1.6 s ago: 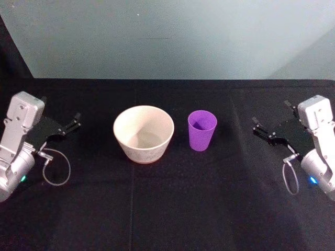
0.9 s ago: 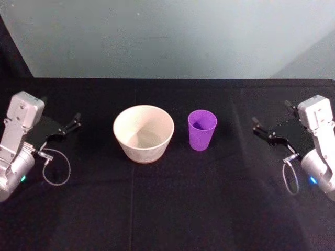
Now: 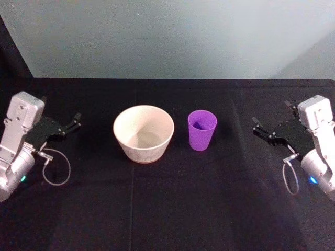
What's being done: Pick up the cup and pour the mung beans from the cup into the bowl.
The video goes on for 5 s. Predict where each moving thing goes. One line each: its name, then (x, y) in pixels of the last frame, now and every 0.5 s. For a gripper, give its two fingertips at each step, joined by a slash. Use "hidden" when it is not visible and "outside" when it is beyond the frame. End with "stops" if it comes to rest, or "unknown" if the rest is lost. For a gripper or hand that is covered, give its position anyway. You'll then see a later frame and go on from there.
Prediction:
purple cup: (202, 130) (202, 130) (201, 129) (199, 128) (197, 128) (196, 128) (197, 128) (198, 120) (203, 108) (207, 106) (207, 106)
right gripper: (254, 118)/(286, 102) (238, 129)/(268, 112) (221, 137)/(250, 120) (206, 135)/(233, 119) (191, 134)/(218, 118) (184, 131)/(210, 115) (182, 127)/(207, 112) (184, 120)/(207, 107) (188, 107)/(213, 94) (191, 105)/(217, 92) (191, 105)/(217, 92)

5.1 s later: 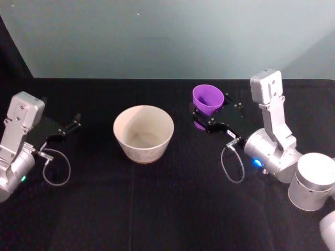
purple cup: (207, 106) (207, 106) (207, 106) (207, 106) (207, 106) (207, 106) (207, 106) (207, 106) (207, 106) (199, 103) (188, 100)
right gripper: (191, 105)/(217, 92) (191, 105)/(216, 92) (191, 105)/(216, 92) (191, 105)/(216, 92) (191, 105)/(216, 92) (191, 105)/(216, 92) (191, 105)/(216, 92) (191, 105)/(216, 92) (191, 105)/(216, 92) (184, 105)/(205, 88) (176, 106)/(192, 84)

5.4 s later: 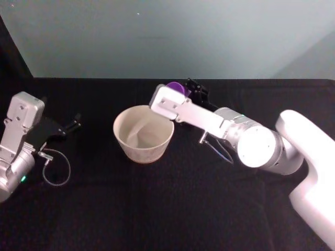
purple cup: (179, 100) (173, 101) (167, 102) (163, 102) (161, 102) (159, 103) (158, 104) stops
mung beans: hidden hidden hidden hidden hidden (151, 116) (148, 119) (145, 125) (144, 131) (143, 135) (143, 137)
right gripper: (170, 107)/(181, 81) (164, 110)/(170, 84) (161, 111)/(160, 85) (159, 111)/(153, 87) (158, 111)/(149, 89) (158, 111)/(145, 92) (158, 111)/(143, 94) (157, 111)/(142, 94) (157, 111)/(140, 95) stops

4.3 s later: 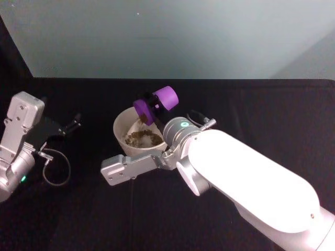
purple cup: (155, 105) (156, 105) (157, 105) (157, 105) (155, 102) (153, 100) (152, 100) (152, 99) (160, 89) (181, 80) (199, 83)
right gripper: (157, 110)/(139, 96) (157, 110)/(139, 96) (158, 110)/(139, 96) (159, 109)/(140, 97) (159, 106)/(137, 97) (159, 101)/(132, 99) (160, 99)/(130, 102) (159, 99)/(131, 100) (161, 94)/(142, 83) (175, 88)/(174, 64) (185, 88)/(204, 69)

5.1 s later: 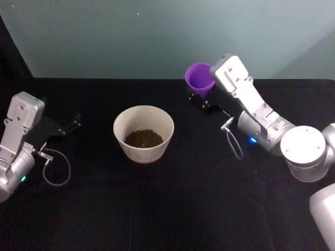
purple cup: (202, 84) (201, 97) (199, 111) (198, 120) (199, 125) (200, 128) stops
right gripper: (187, 88)/(210, 70) (186, 100)/(209, 83) (185, 113)/(207, 96) (184, 121)/(207, 104) (185, 124)/(208, 107) (187, 123)/(211, 104) (189, 113)/(215, 94) (196, 99)/(224, 83) (213, 92)/(244, 79) (228, 96)/(260, 85) (231, 105)/(263, 95)

